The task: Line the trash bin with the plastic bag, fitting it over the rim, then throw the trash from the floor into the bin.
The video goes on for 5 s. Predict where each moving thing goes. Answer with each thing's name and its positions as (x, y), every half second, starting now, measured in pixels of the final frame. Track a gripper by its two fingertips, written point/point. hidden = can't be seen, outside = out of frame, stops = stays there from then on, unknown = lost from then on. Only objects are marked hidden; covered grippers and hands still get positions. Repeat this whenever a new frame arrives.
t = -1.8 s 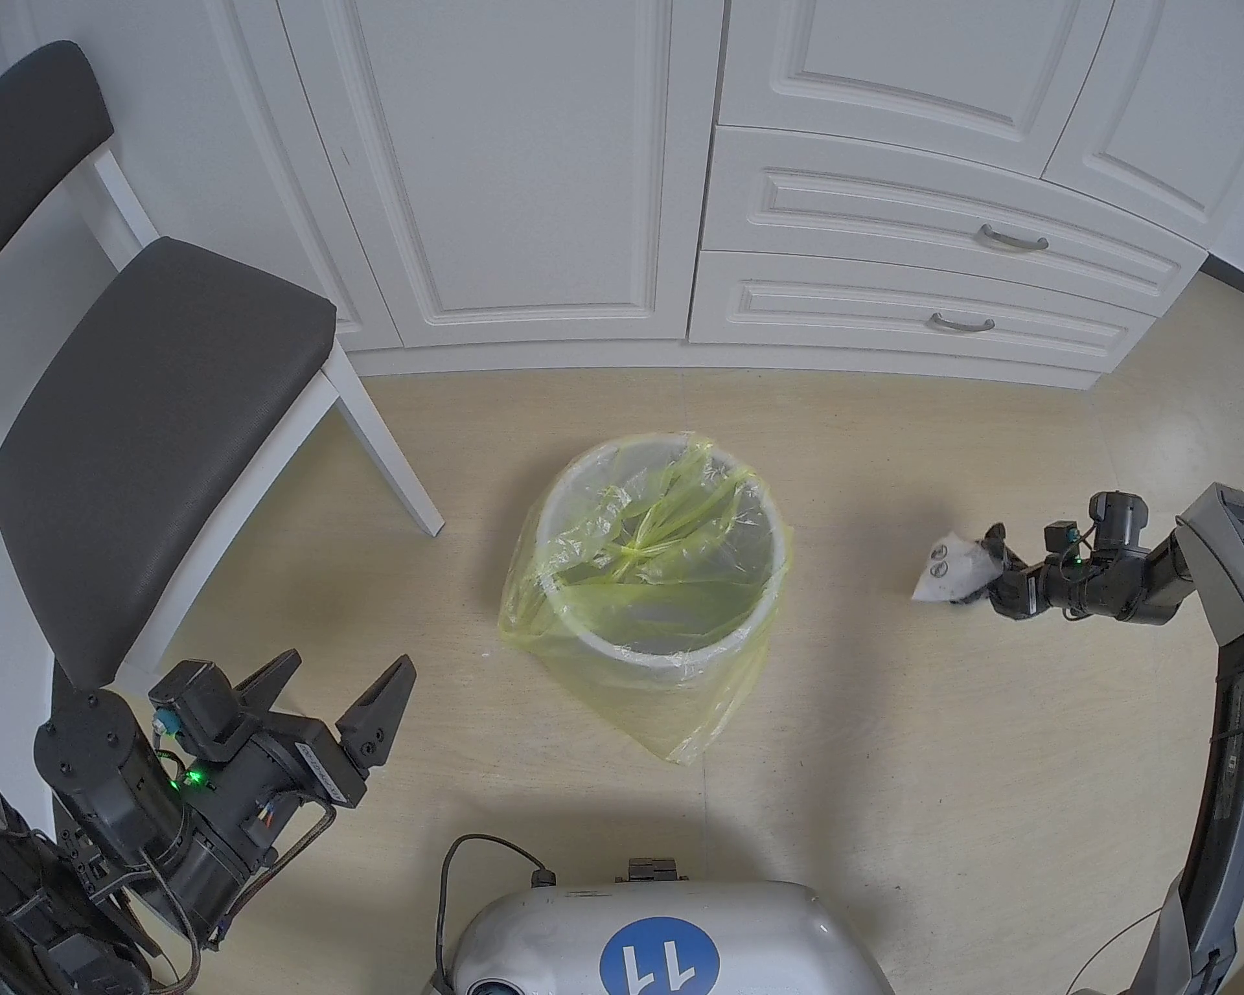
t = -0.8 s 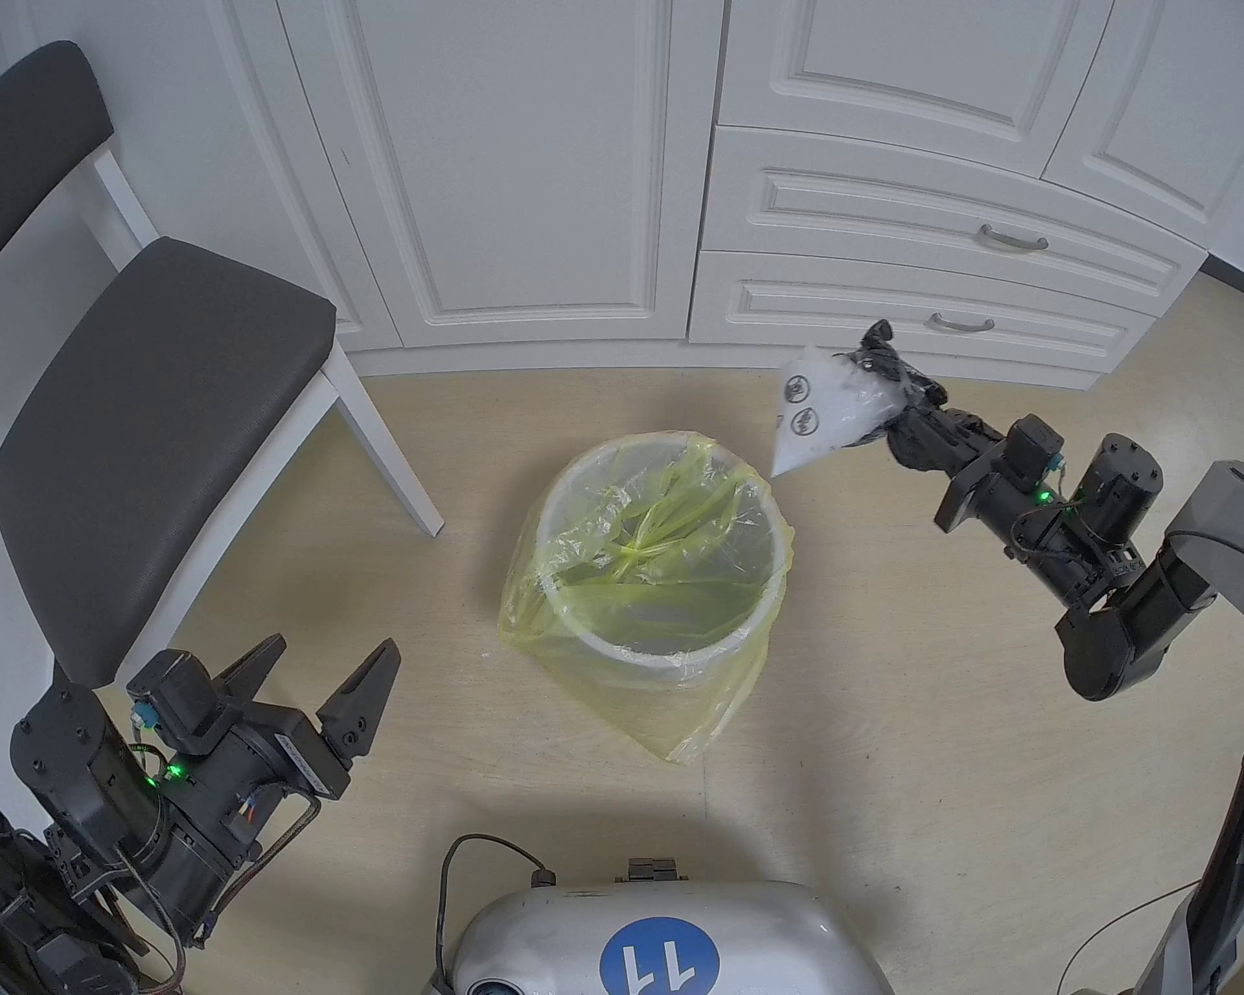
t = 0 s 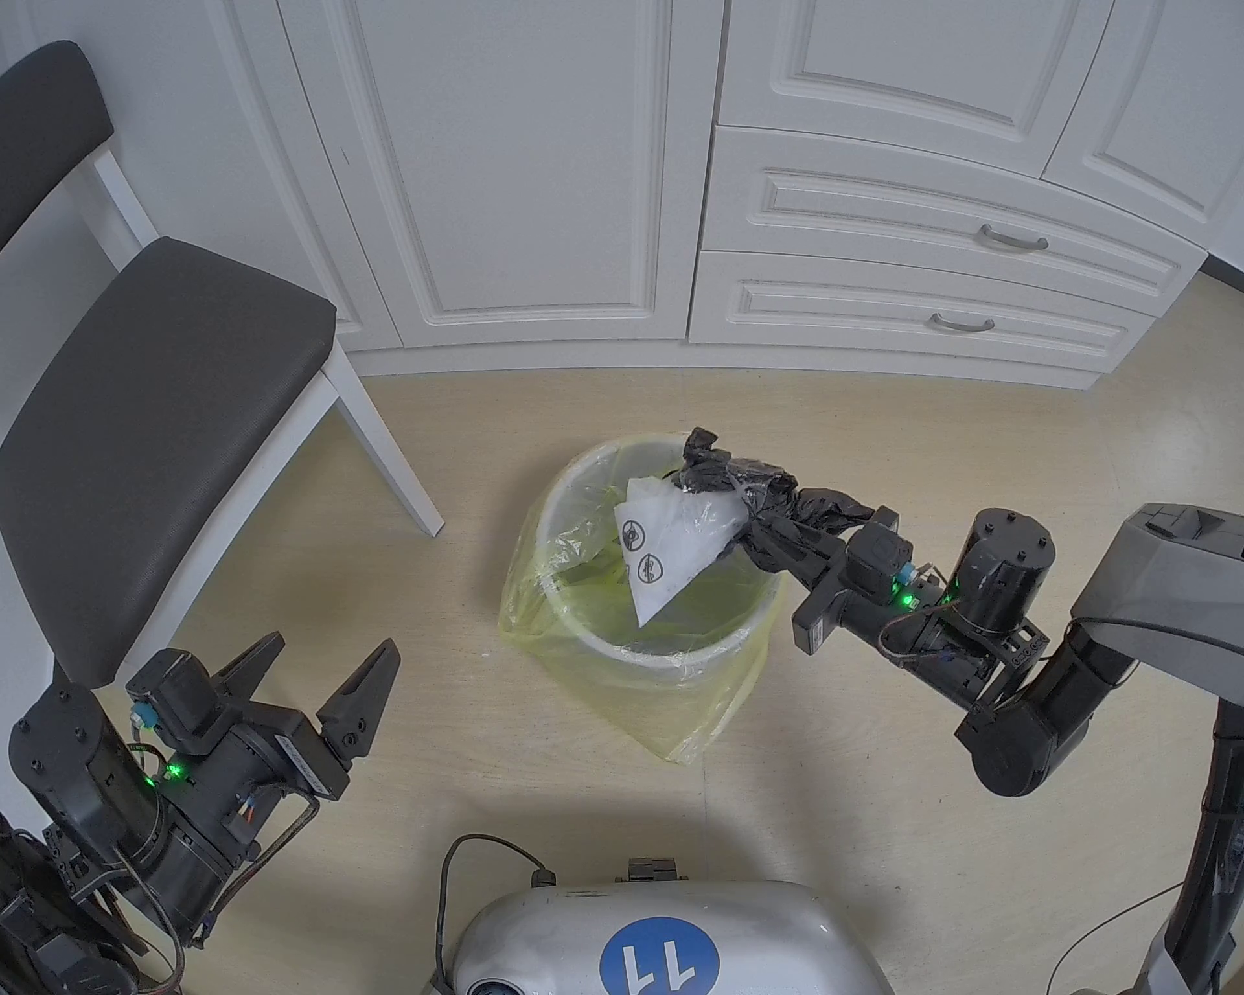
black and white crumpled plastic trash: (704, 523) (673, 564) (680, 573) (671, 564) (661, 555) (662, 553) (669, 556) (677, 559) (669, 566) (655, 552) (653, 544)
robot's left gripper: (282, 644)/(390, 652) (281, 645)/(390, 652) (282, 645)/(390, 652) (280, 643)/(388, 650) (280, 644)/(389, 651) (265, 629)/(374, 640) (255, 633)/(357, 629) (259, 643)/(358, 633) (257, 648)/(352, 632) stops
robot's right gripper: (757, 532)/(761, 528) (713, 572)/(717, 567) (733, 583)/(736, 579) (704, 577)/(708, 572) (700, 575)/(705, 571) (683, 558)/(687, 554) (664, 450)/(668, 444) (719, 501)/(721, 496) (683, 608)/(685, 603) (668, 544)/(670, 540) (670, 532)/(675, 523)

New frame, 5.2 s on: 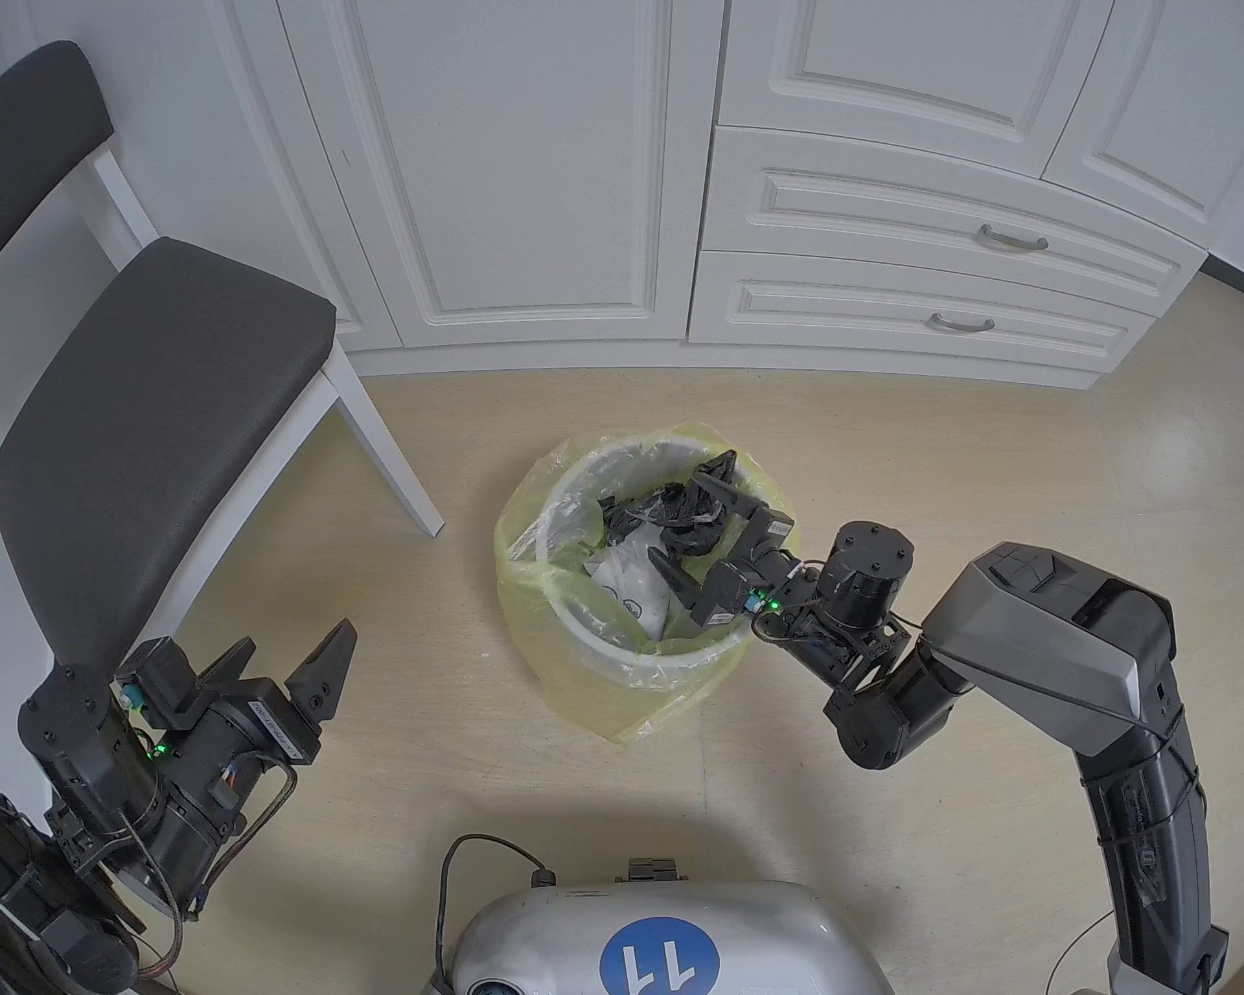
robot's left gripper: (253, 648)/(347, 631) (252, 647)/(346, 630) (252, 648)/(346, 631) (232, 635)/(329, 618) (224, 628)/(320, 610) (222, 627)/(318, 608) (223, 627)/(319, 608) (229, 630)/(326, 613) (294, 613)/(406, 613) (396, 592)/(509, 602) (428, 521)/(526, 526)
robot's right gripper: (652, 554)/(693, 485) (649, 520)/(720, 431) (754, 476)/(828, 408) (821, 437)/(857, 435) (811, 476)/(844, 474) (790, 501)/(824, 497) (780, 521)/(813, 515) (744, 570)/(777, 558) (754, 558)/(785, 550) (824, 521)/(853, 521) (899, 537)/(954, 558)

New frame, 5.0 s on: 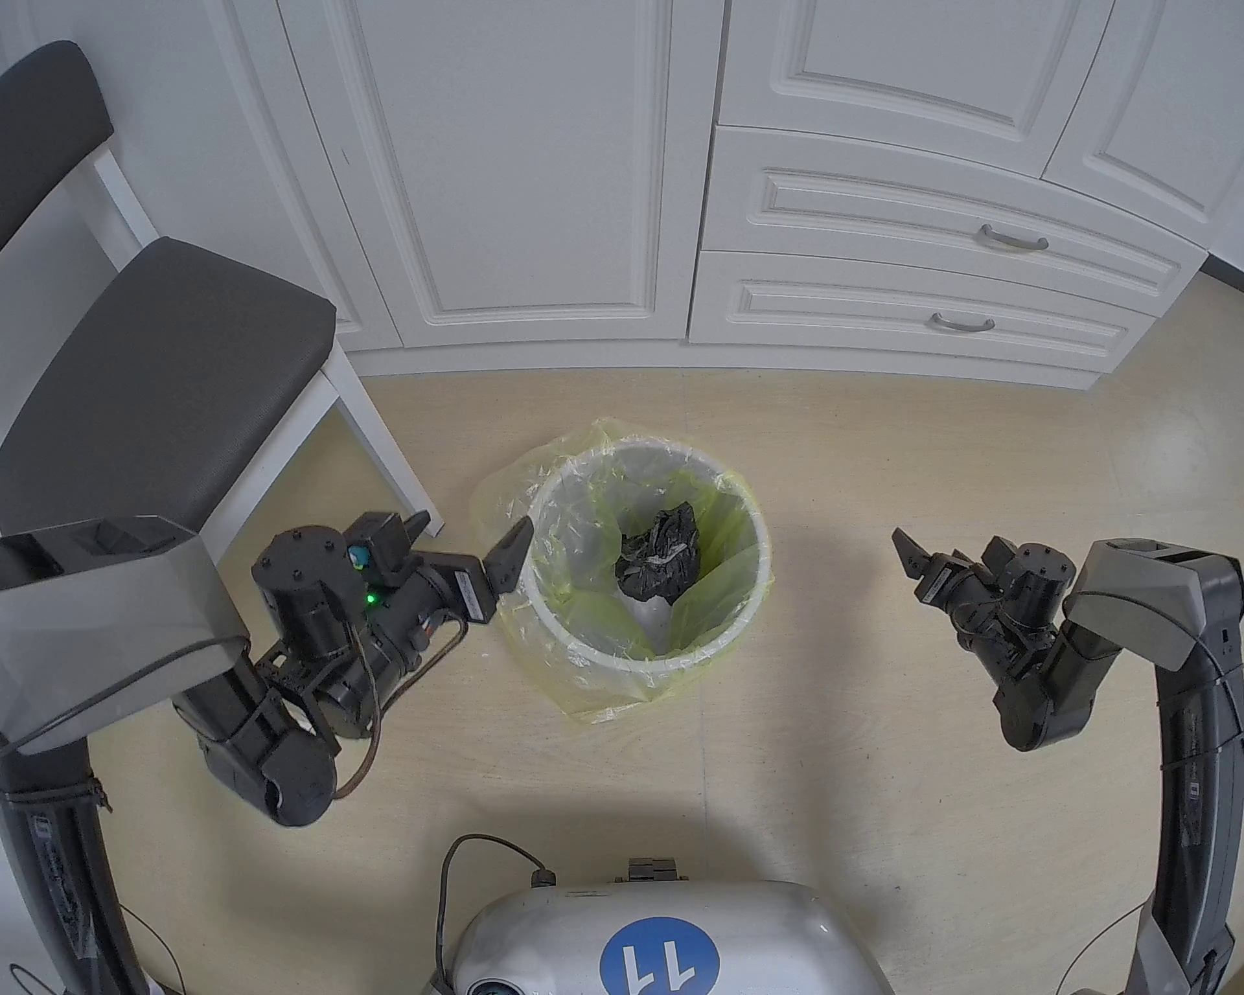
robot's left gripper: (428, 521)/(526, 526) (394, 519)/(471, 521) (417, 560)/(490, 563) (424, 575)/(497, 578) (377, 529)/(447, 518) (404, 506)/(473, 487) (447, 539)/(513, 520) (459, 572)/(523, 555) (462, 593)/(526, 577) (416, 574)/(485, 569) (424, 606)/(490, 609)
robot's right gripper: (899, 537)/(954, 558) (920, 559)/(977, 587) (900, 561)/(960, 586) (888, 578)/(950, 599) (873, 601)/(939, 616) (852, 622)/(919, 633) (844, 634)/(912, 642) (838, 645)/(906, 652) (832, 649)/(901, 655) (828, 653)/(897, 659) (826, 661)/(896, 664)

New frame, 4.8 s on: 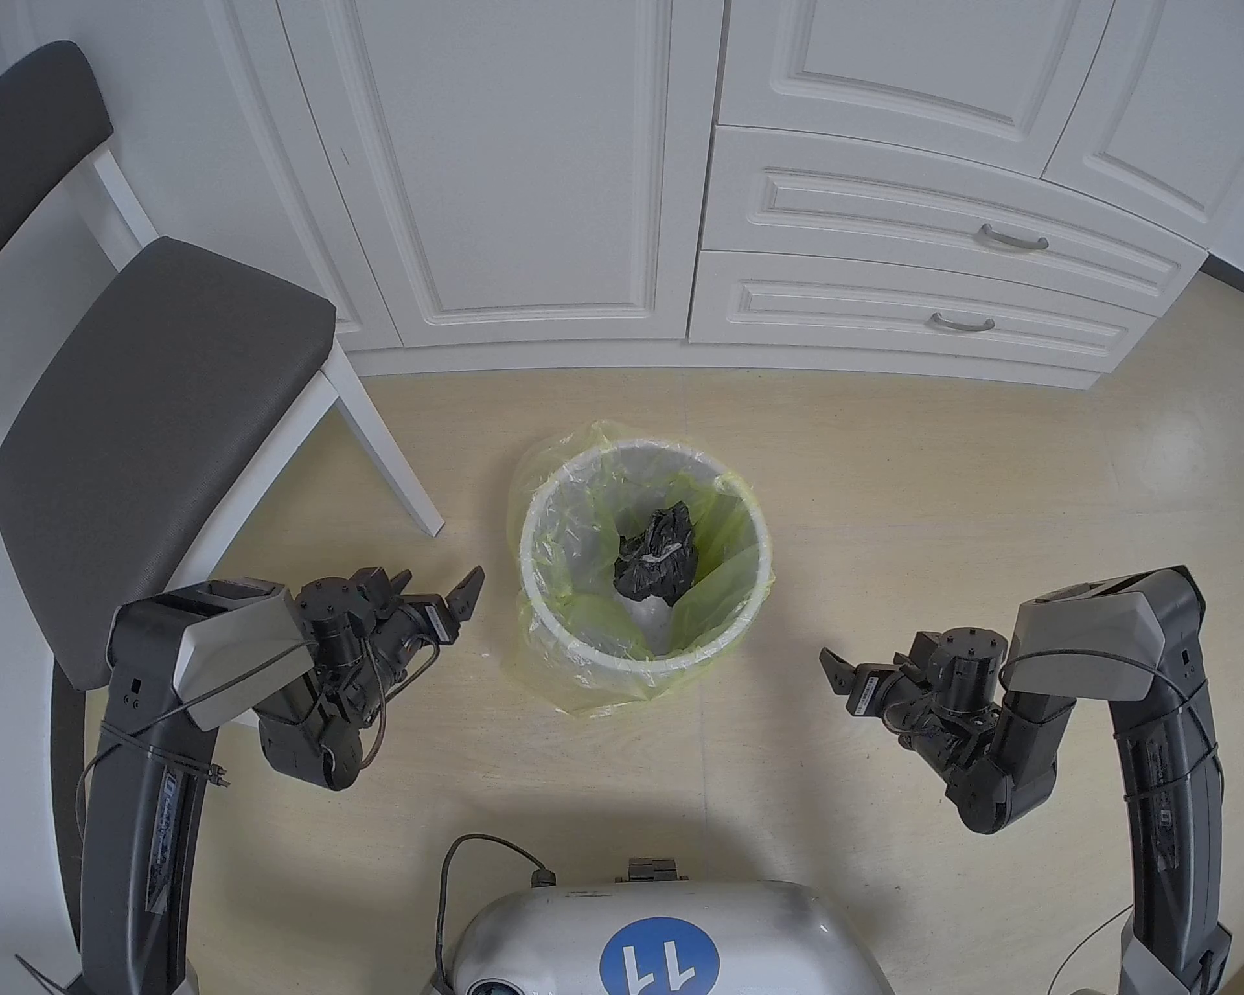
robot's left gripper: (411, 576)/(479, 572) (433, 635)/(495, 644) (463, 643)/(526, 656) (452, 618)/(519, 615) (412, 648)/(492, 661) (366, 669)/(465, 705) (173, 538)/(272, 582) outside/(67, 570) outside outside outside
robot's right gripper: (827, 658)/(896, 662) (827, 664)/(897, 666) (823, 670)/(893, 671) (822, 667)/(893, 668) (839, 640)/(917, 632) (873, 612)/(958, 596) (959, 526)/(1049, 512) (1092, 431)/(1176, 434) (1160, 457)/(1234, 466) outside outside

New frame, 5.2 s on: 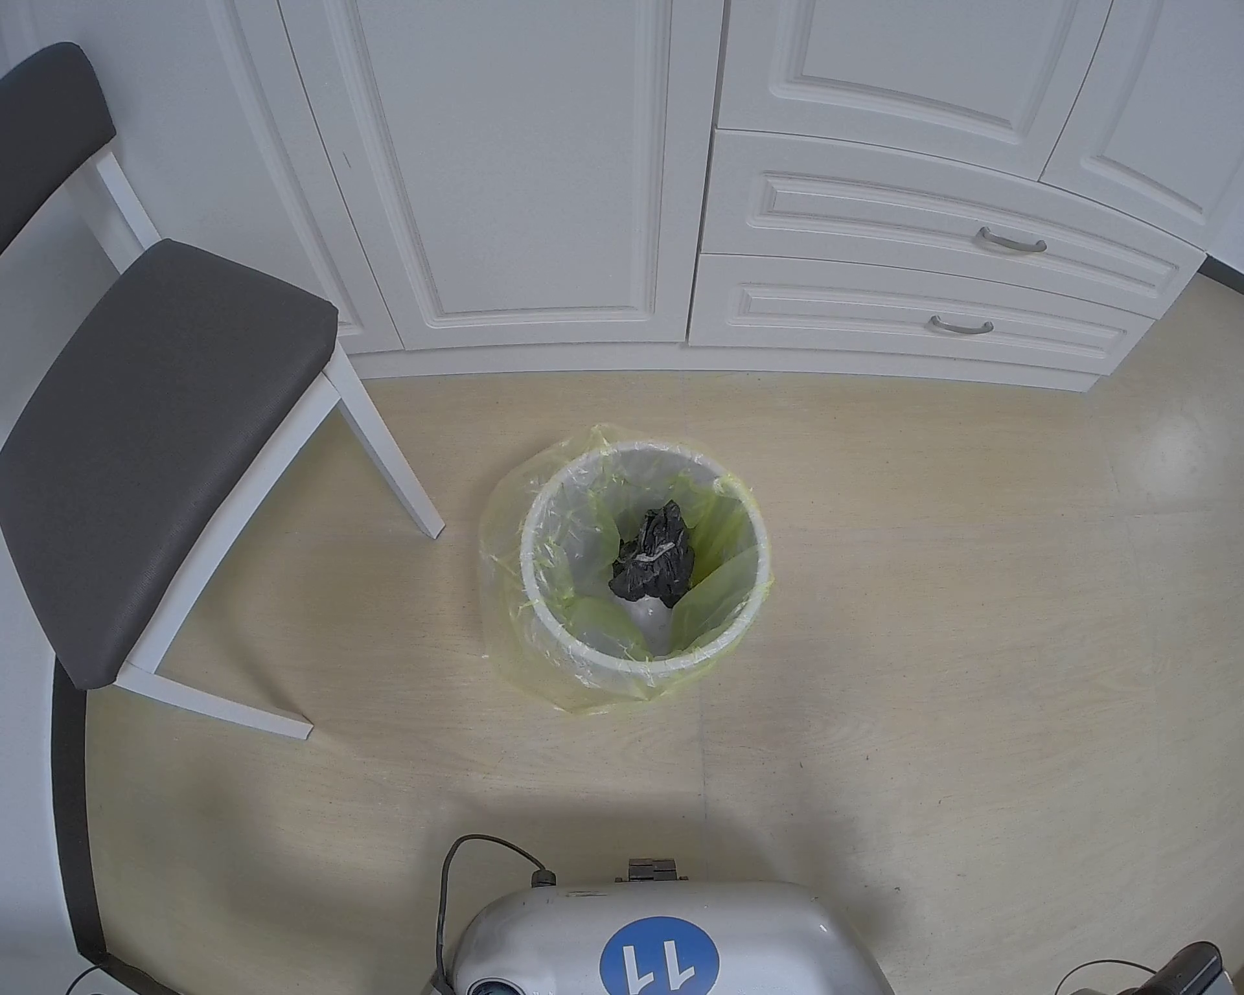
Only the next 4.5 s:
robot's left gripper: outside outside outside outside outside/(62, 820) (53, 837)/(137, 876) stops
robot's right gripper: outside outside outside outside outside outside (1179, 824)/(1238, 791) (1164, 840)/(1230, 797) stops

